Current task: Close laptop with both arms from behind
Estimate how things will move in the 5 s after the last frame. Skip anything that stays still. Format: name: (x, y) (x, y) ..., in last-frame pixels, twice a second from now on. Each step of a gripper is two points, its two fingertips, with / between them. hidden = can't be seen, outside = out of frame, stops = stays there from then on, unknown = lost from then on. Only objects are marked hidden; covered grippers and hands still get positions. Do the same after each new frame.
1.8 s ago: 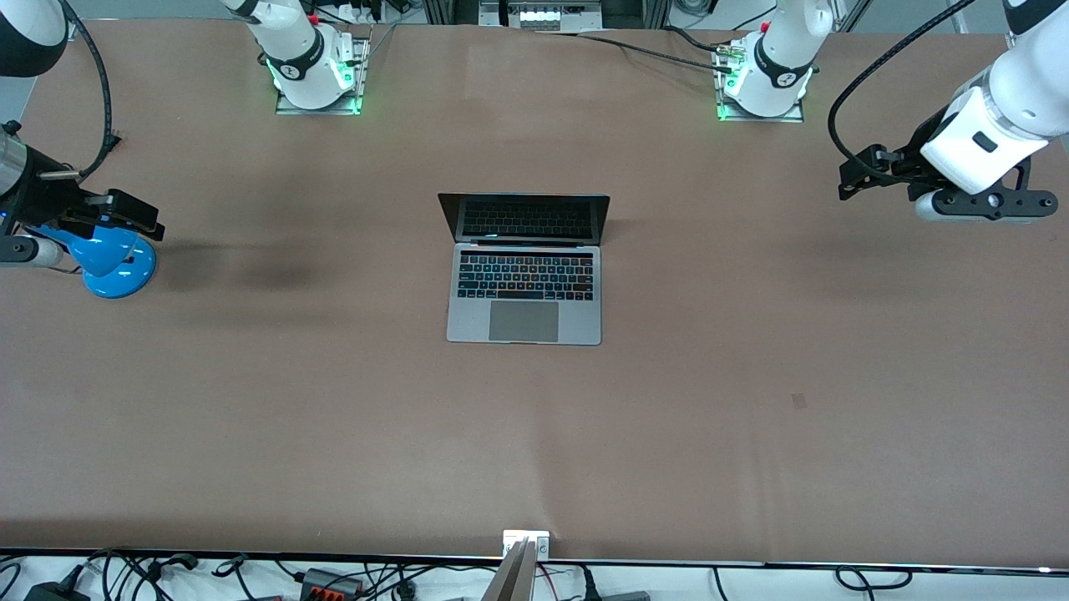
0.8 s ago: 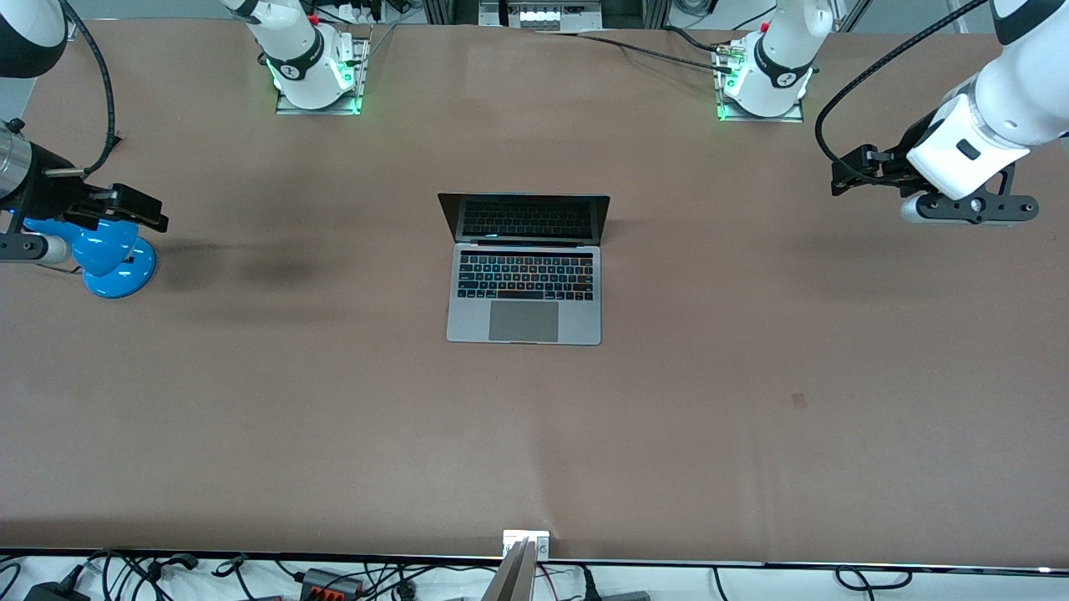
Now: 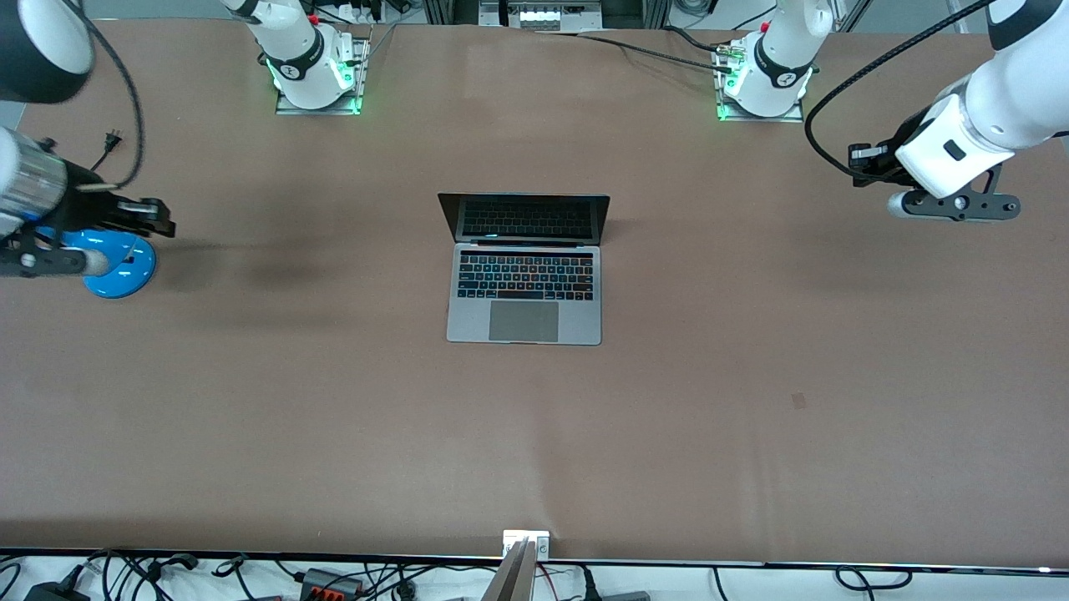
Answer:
robot's left gripper: (857, 181)/(857, 181) (807, 151)/(808, 151) (759, 161)/(759, 162) (705, 171)/(706, 171) (651, 181)/(651, 181) (625, 176)/(625, 176) (606, 182)/(606, 182) (600, 184)/(601, 184) (596, 188)/(597, 188) (592, 200)/(592, 200) (589, 223)/(590, 224)
robot's right gripper: (148, 230)/(173, 231) (197, 229)/(198, 229) (199, 223)/(200, 223) (258, 201)/(259, 201) (361, 180)/(361, 180) (434, 169)/(435, 169) (452, 171)/(453, 171) (453, 181)/(453, 181) (458, 192)/(459, 192) (458, 208)/(459, 208) (453, 228)/(453, 228)

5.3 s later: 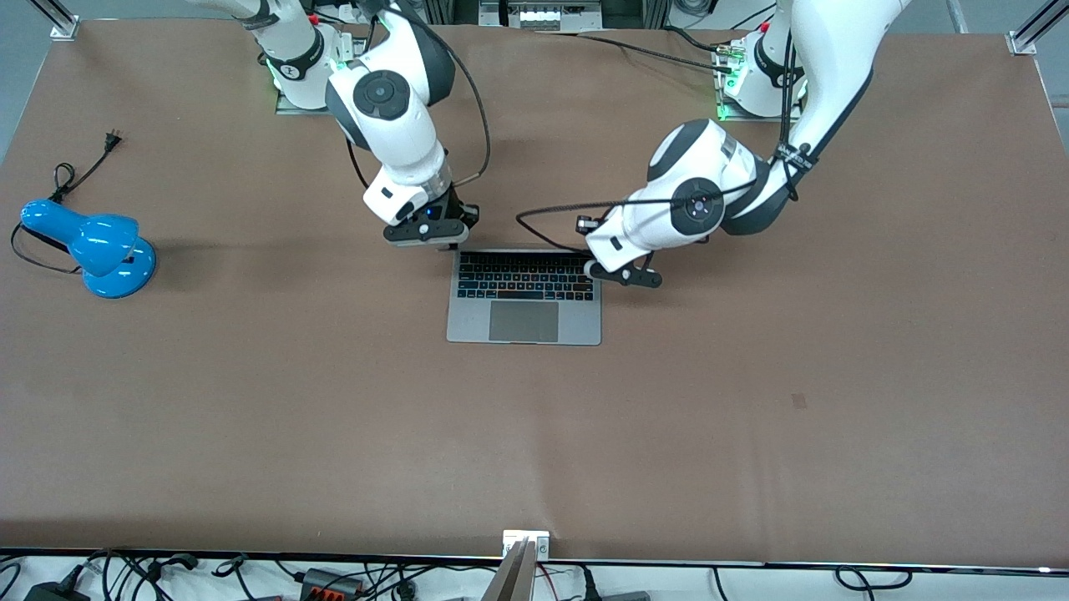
robot's left gripper: (594, 236)/(594, 236) (595, 256)/(595, 256) (586, 267)/(587, 267) (586, 275)/(586, 275) (587, 279)/(587, 279) (587, 281)/(587, 281) (598, 282)/(598, 282) (647, 258)/(647, 258) (746, 211)/(746, 211) (812, 166)/(816, 167) (809, 156)/(817, 157)
robot's right gripper: (453, 244)/(453, 244) (457, 282)/(458, 282) (467, 299)/(468, 299) (472, 305)/(472, 305) (473, 306)/(474, 306) (474, 307)/(474, 307) (466, 303)/(466, 303) (409, 262)/(418, 261) (295, 244)/(346, 242) (159, 226)/(219, 222) (38, 216)/(106, 216)

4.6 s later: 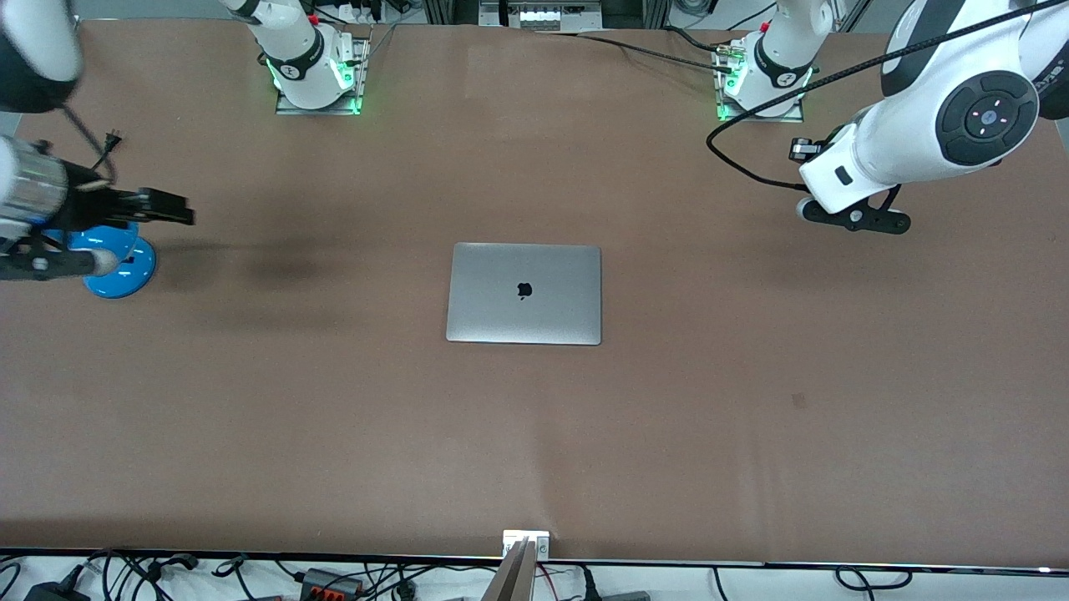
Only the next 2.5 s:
robot's left gripper: (814, 162)/(817, 162) (807, 155)/(820, 157) (825, 171)/(882, 176) (857, 191)/(923, 192) (861, 188)/(924, 186) (872, 192)/(934, 188)
robot's right gripper: (134, 223)/(194, 219) (26, 211)/(96, 211) (71, 199)/(134, 205) (81, 207)/(140, 213) stops

